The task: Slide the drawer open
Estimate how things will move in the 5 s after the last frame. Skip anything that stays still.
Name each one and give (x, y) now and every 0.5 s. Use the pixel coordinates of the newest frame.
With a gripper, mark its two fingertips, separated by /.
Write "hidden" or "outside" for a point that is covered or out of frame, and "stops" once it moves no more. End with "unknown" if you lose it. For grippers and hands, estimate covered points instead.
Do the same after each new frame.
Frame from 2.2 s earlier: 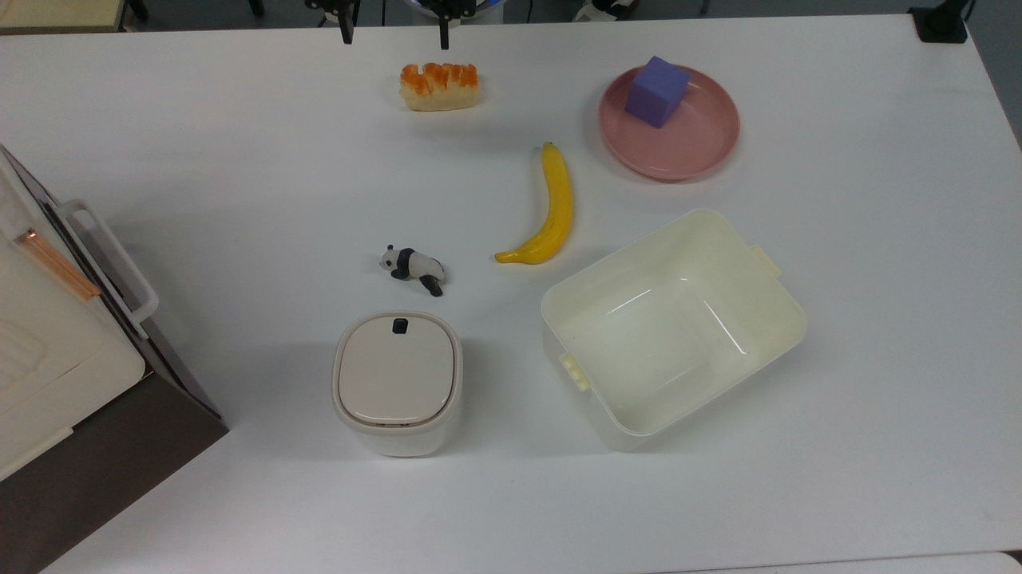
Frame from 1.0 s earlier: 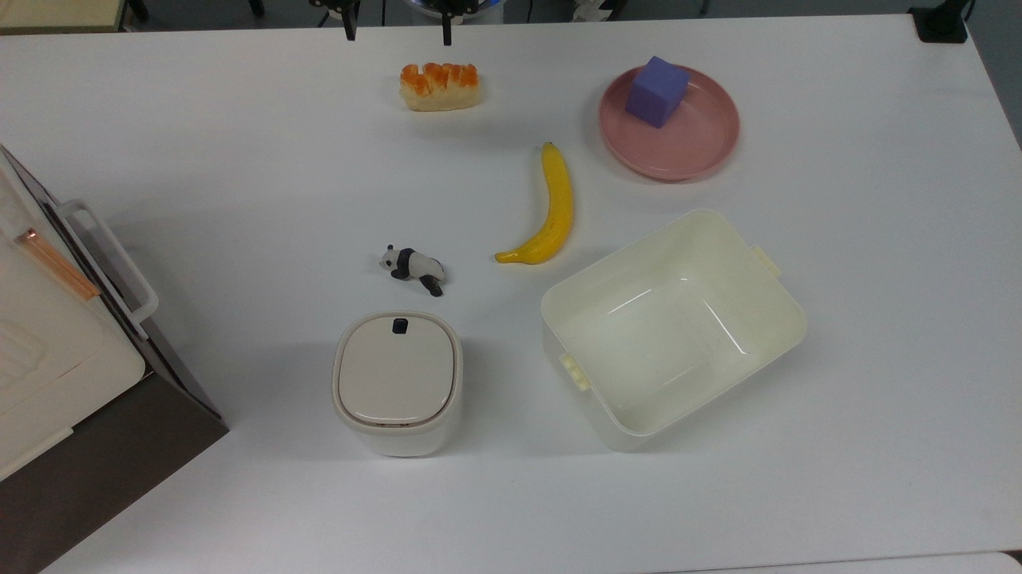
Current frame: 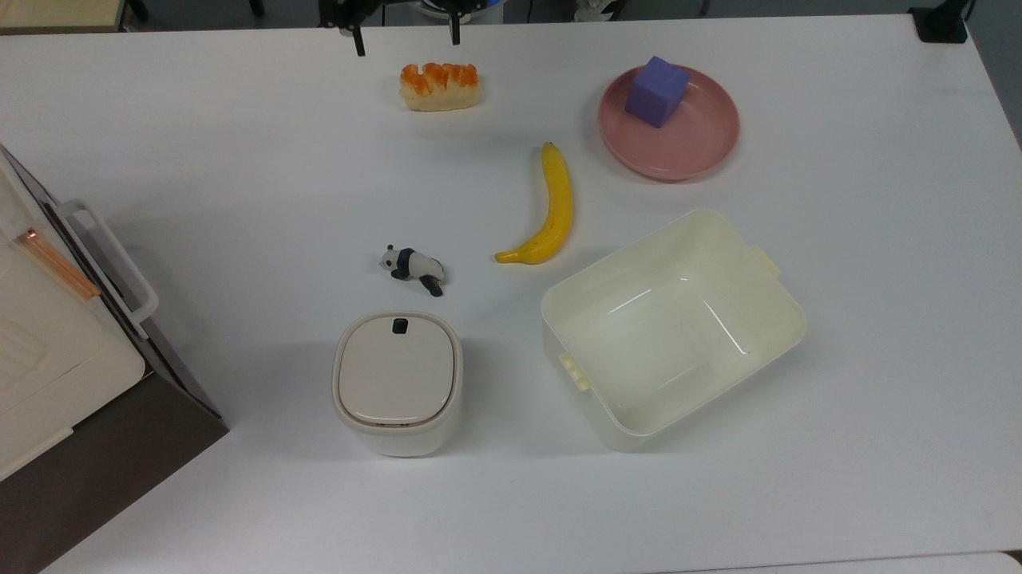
gripper: (365, 50)/(451, 41) (370, 90)/(450, 67) (313, 162)/(391, 136) (239, 208)/(313, 179) (188, 262)/(263, 236) (148, 268)/(224, 245) (115, 261)/(194, 242) (102, 259)/(173, 242) (118, 260)/(152, 252) (114, 257)/(140, 252) (119, 259)/(132, 257)

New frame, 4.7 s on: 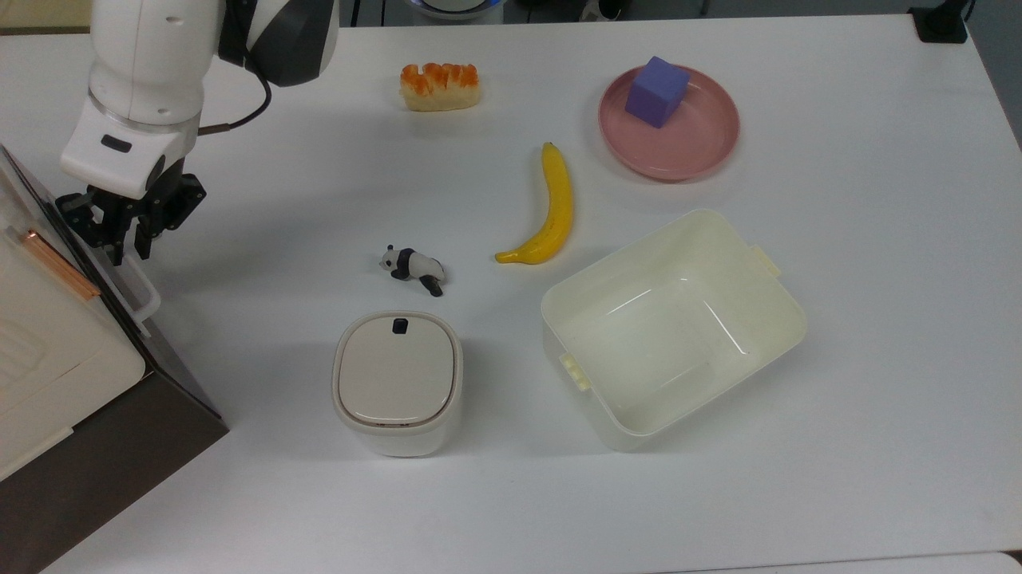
wooden drawer with white handle: (37, 301) (39, 299) (49, 295) (84, 275) (112, 261) stops
gripper: (116, 259)/(139, 255) (119, 259)/(132, 257) (130, 254)/(143, 251) (169, 234)/(180, 231) (197, 220)/(207, 217) (202, 223)/(234, 214) (220, 197)/(287, 174) (275, 159)/(355, 141) (320, 113)/(408, 119) (367, 74)/(452, 83) (364, 71)/(450, 81)

